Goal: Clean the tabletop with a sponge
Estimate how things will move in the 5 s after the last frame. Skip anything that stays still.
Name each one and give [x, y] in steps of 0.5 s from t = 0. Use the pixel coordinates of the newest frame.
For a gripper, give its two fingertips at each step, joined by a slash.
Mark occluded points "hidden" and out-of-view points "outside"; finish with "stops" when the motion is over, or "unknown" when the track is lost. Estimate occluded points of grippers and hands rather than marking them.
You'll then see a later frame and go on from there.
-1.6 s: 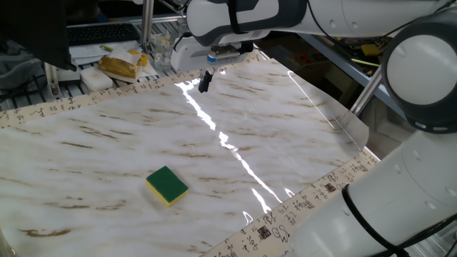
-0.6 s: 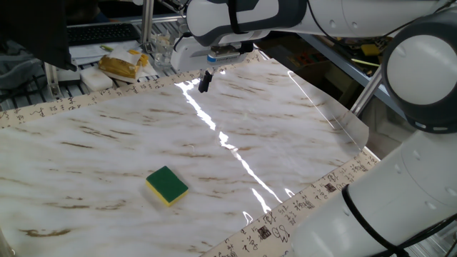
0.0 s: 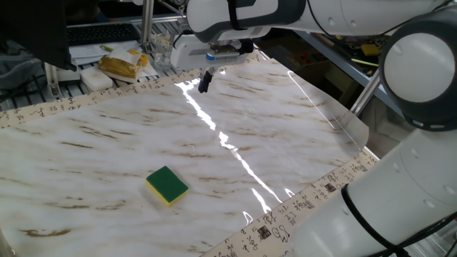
gripper: [202, 92]/[202, 92] [202, 93]/[202, 93] [201, 93]/[201, 93] [202, 93]/[202, 93] [202, 93]/[202, 93] [202, 93]/[202, 93] [201, 93]/[201, 93] [201, 93]/[201, 93] [192, 107]/[192, 107] [182, 129]/[182, 129] [173, 152]/[173, 152]

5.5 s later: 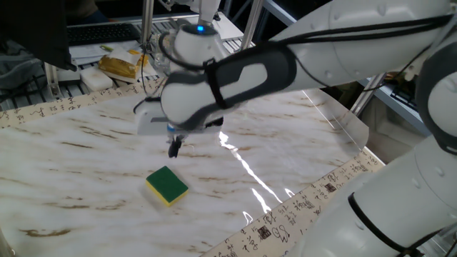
gripper: [172, 157]/[172, 157] [170, 167]/[170, 167] [168, 171]/[168, 171] [168, 174]/[168, 174] [168, 177]/[168, 177] stops

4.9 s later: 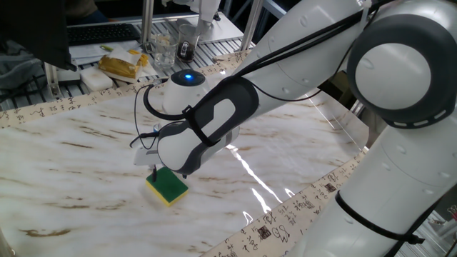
gripper: [169, 179]/[169, 179] [169, 179]/[169, 179] [177, 180]/[148, 185] [175, 181]/[146, 187] [177, 179]/[149, 186] [180, 175]/[151, 181] [180, 171]/[152, 179] [179, 168]/[153, 179] [177, 167]/[152, 181] [180, 173]/[156, 187] [180, 173]/[156, 187]

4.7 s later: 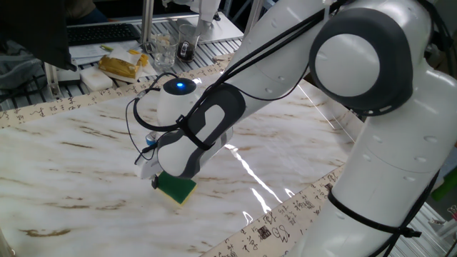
gripper: [180, 173]/[156, 187] [181, 173]/[157, 187] [186, 171]/[162, 185] [186, 173]/[162, 187] [186, 176]/[161, 189] [186, 176]/[161, 189] [183, 177]/[158, 190] [182, 178]/[157, 191] [183, 180]/[157, 192] [182, 182]/[155, 193] [189, 164]/[163, 178]

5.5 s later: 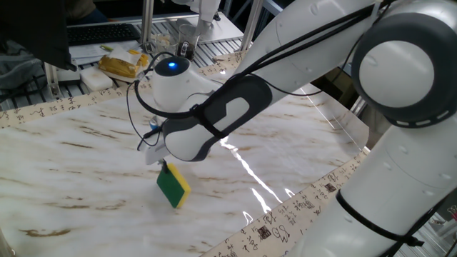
green and yellow sponge: [174, 186] [176, 184] [177, 184] [178, 184] [181, 184] [184, 185] stops
gripper: [191, 156]/[167, 171] [193, 154]/[169, 170] [193, 152]/[170, 169] [193, 152]/[171, 169] [194, 150]/[173, 169] [195, 150]/[174, 170] [192, 161]/[168, 177] [191, 166]/[168, 182] [192, 167]/[168, 183] [196, 171]/[174, 186] [195, 173]/[173, 187]

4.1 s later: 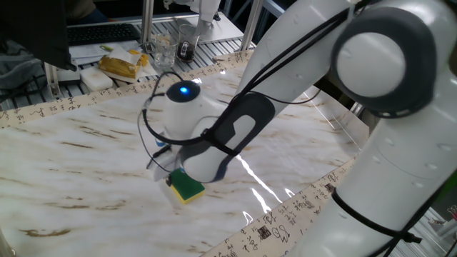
green and yellow sponge: [184, 185] [185, 185] [186, 185] [186, 185] [186, 185] [186, 186] [184, 177] [183, 168] [182, 161] [185, 154] [192, 150]
gripper: [193, 169]/[171, 185] [196, 171]/[173, 187] [195, 174]/[172, 188] [195, 174]/[172, 189] [195, 174]/[172, 189] [195, 174]/[172, 189] [189, 172]/[173, 181] [187, 159]/[171, 167] [186, 157]/[171, 165] [190, 145]/[175, 153] [194, 144]/[180, 152]

